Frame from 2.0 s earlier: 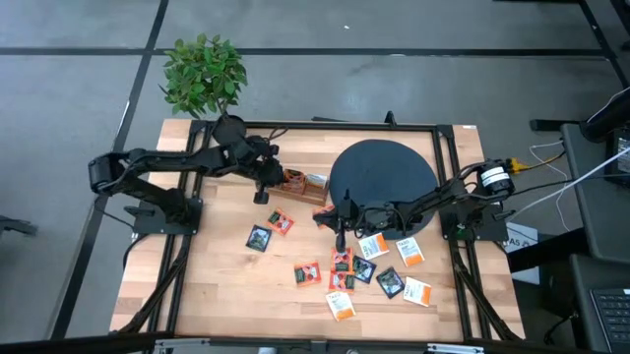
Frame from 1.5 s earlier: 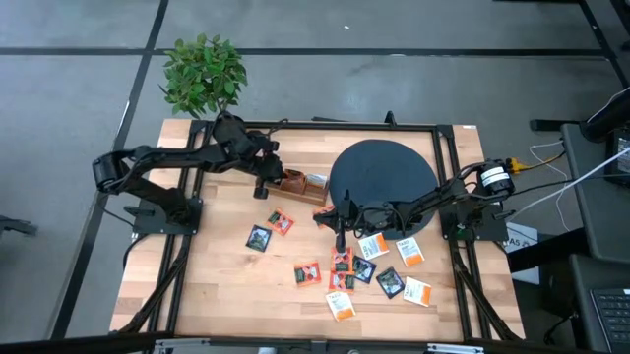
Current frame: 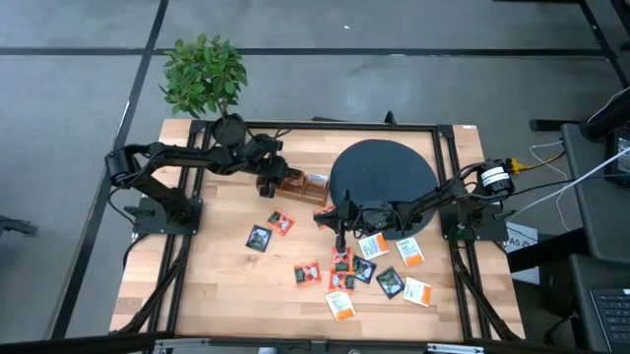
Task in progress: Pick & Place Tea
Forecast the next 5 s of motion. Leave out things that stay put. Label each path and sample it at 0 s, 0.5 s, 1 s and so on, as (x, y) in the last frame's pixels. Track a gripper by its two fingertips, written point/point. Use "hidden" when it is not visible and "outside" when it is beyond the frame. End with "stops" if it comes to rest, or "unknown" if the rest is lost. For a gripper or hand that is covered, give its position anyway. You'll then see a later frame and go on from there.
robot's left gripper: (292, 172)/(291, 176) (293, 170)/(292, 175) (293, 170)/(293, 175) (286, 203)/(286, 204) (285, 225)/(285, 225) (290, 242)/(290, 242) (293, 245)/(293, 246) stops
robot's right gripper: (314, 220)/(314, 219) (314, 220)/(314, 219) (315, 219)/(315, 219) (325, 220)/(325, 220) (343, 235)/(343, 234) (372, 233)/(372, 233) (372, 243)/(373, 243) (381, 244)/(387, 236) (379, 248)/(387, 241) (379, 248)/(387, 242) (375, 249)/(382, 243)

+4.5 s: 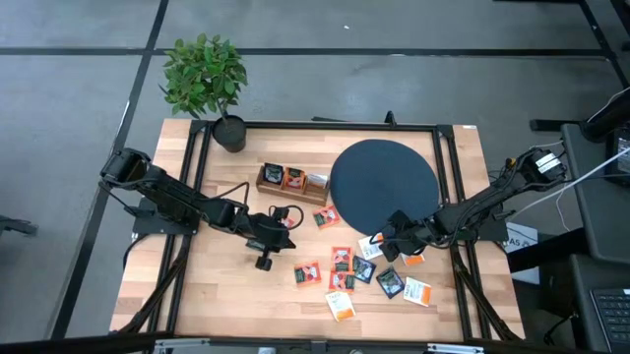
white and orange tea packet: (373, 246) (371, 246) (370, 247) (371, 247) (370, 223) (369, 200) (358, 191) (340, 191) (326, 184) (324, 178) (325, 178)
robot's left gripper: (296, 247)/(296, 247) (296, 247)/(296, 247) (296, 247)/(296, 248) (296, 247)/(295, 248) (302, 242)/(302, 244) (311, 224)/(311, 233) (320, 197)/(322, 212) (320, 201)/(322, 216) (322, 194)/(325, 209) (318, 184)/(323, 199) (316, 179)/(322, 194)
robot's right gripper: (379, 248)/(387, 242) (375, 249)/(382, 243) (377, 247)/(382, 244) (381, 245)/(381, 245) (379, 237)/(379, 237) (378, 200)/(378, 200) (372, 188)/(372, 188) (352, 189)/(352, 189) (332, 180)/(332, 180) (336, 175)/(336, 175) (338, 175)/(338, 175)

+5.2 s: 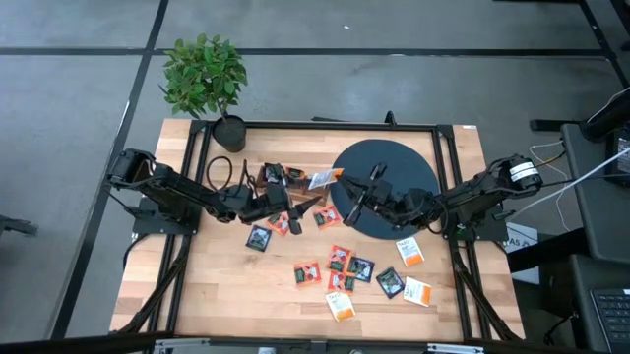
white and orange tea packet: (326, 178) (326, 178) (327, 180) (327, 183) (316, 190) (307, 206) (306, 214) (305, 219) (312, 222) (316, 221) (317, 220)
robot's left gripper: (317, 181)/(322, 196) (318, 184)/(320, 191) (319, 187)/(320, 189) (318, 187)/(318, 187) (307, 189)/(307, 189) (298, 208)/(298, 208) (295, 214)/(295, 214) (290, 217)/(290, 217) (301, 221)/(301, 221) (307, 220)/(307, 220) (309, 219)/(309, 219)
robot's right gripper: (338, 175)/(338, 175) (338, 175)/(338, 175) (337, 177)/(337, 177) (336, 183)/(338, 179) (341, 192)/(352, 177) (342, 205)/(351, 192) (329, 216)/(335, 202) (317, 213)/(322, 199) (320, 223)/(323, 209) (324, 227)/(328, 213) (322, 231)/(324, 219)

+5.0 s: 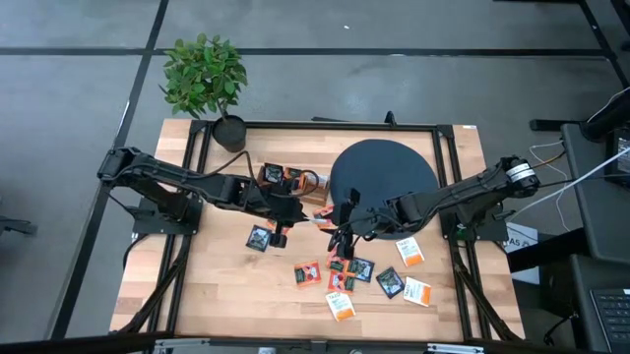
white and orange tea packet: (317, 220) (317, 220) (317, 220) (318, 219) (320, 217) (320, 199) (318, 186) (319, 180) stops
robot's left gripper: (309, 219)/(309, 219) (309, 219)/(309, 220) (309, 219)/(309, 219) (310, 217)/(309, 219) (296, 215)/(294, 225) (274, 214)/(274, 215) (272, 221)/(272, 221) stops
robot's right gripper: (321, 230)/(323, 219) (320, 228)/(321, 221) (321, 225)/(321, 225) (321, 223)/(321, 223) (322, 219)/(322, 219) (322, 196)/(322, 196) (319, 184)/(319, 184) stops

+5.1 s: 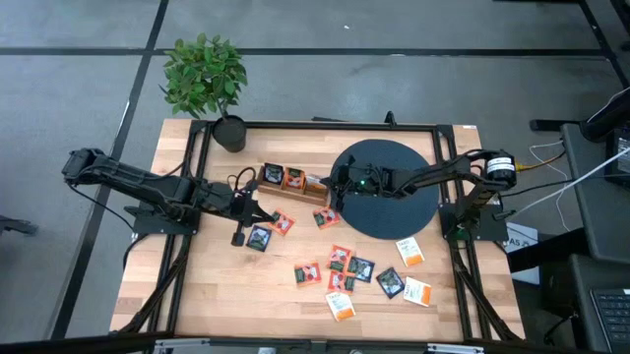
robot's left gripper: (275, 220)/(274, 221) (274, 220)/(274, 221) (274, 220)/(274, 221) (274, 220)/(274, 221) (275, 220)/(274, 221) (275, 220)/(274, 221) (273, 221)/(273, 221) (273, 220)/(273, 221) (274, 219)/(274, 220) (275, 223)/(275, 224) (281, 246)/(281, 246)
robot's right gripper: (320, 182)/(320, 182) (320, 180)/(320, 180) (321, 179)/(321, 179) (321, 181)/(321, 181) (320, 183)/(322, 179) (311, 173)/(313, 168) (314, 186)/(314, 183) (317, 209)/(317, 207) (321, 213)/(321, 212) (319, 231)/(319, 230) (320, 249)/(320, 248)

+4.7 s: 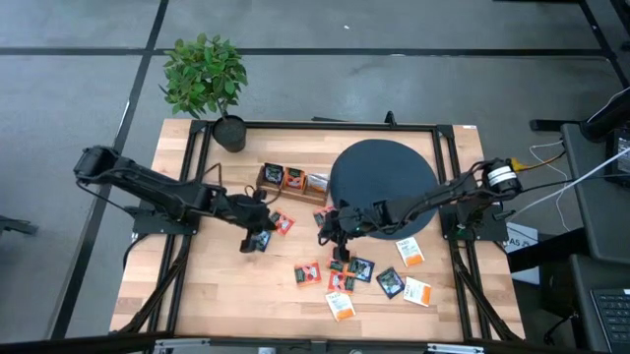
robot's left gripper: (278, 230)/(278, 231) (282, 251)/(282, 251) (284, 266)/(284, 266) (280, 274)/(280, 274) (281, 273)/(281, 274) (281, 274)/(281, 275) (283, 270)/(283, 271) (285, 262)/(286, 267) (285, 257)/(289, 264) (289, 264)/(294, 270) (289, 263)/(294, 269)
robot's right gripper: (319, 238)/(319, 237) (321, 255)/(321, 255) (314, 272)/(314, 272) (316, 271)/(316, 271) (316, 268)/(316, 268) (316, 269)/(316, 269) (314, 269)/(315, 269) (315, 266)/(315, 266) (314, 263)/(314, 263) stops

